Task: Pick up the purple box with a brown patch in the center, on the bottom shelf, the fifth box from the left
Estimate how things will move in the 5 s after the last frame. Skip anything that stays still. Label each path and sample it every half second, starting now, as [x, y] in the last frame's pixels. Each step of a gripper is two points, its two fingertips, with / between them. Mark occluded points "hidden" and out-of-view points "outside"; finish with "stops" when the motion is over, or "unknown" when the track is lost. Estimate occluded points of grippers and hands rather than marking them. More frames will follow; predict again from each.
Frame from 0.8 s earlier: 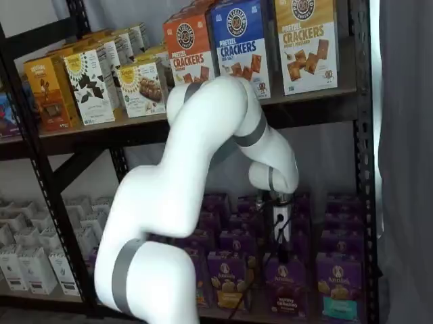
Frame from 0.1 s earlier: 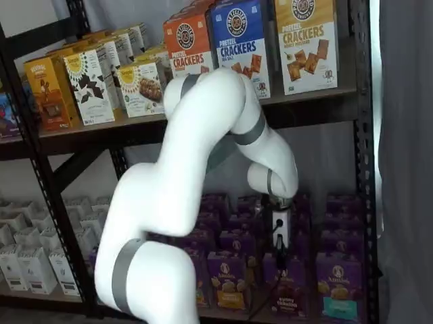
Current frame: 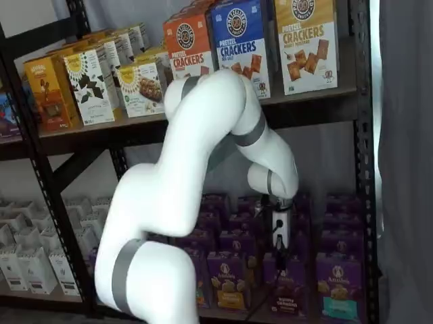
gripper: [280, 266]/[283, 246] [279, 264]/[282, 245] [280, 270]/[283, 251] [283, 274]/[286, 255] [285, 276]/[288, 256] [284, 277]/[286, 258] [284, 275]/[286, 261] [284, 275]/[285, 263] [285, 272]/[285, 265] stops

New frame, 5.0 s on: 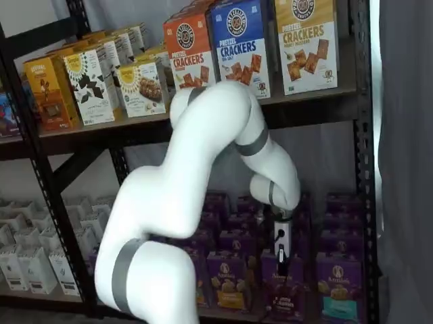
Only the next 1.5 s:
purple Annie's box with brown patch: [283, 286] [274, 288] [266, 291] [254, 295]
gripper: [282, 271]/[283, 264] [278, 272]/[279, 264] [266, 278]/[267, 270] [254, 282]/[256, 274]

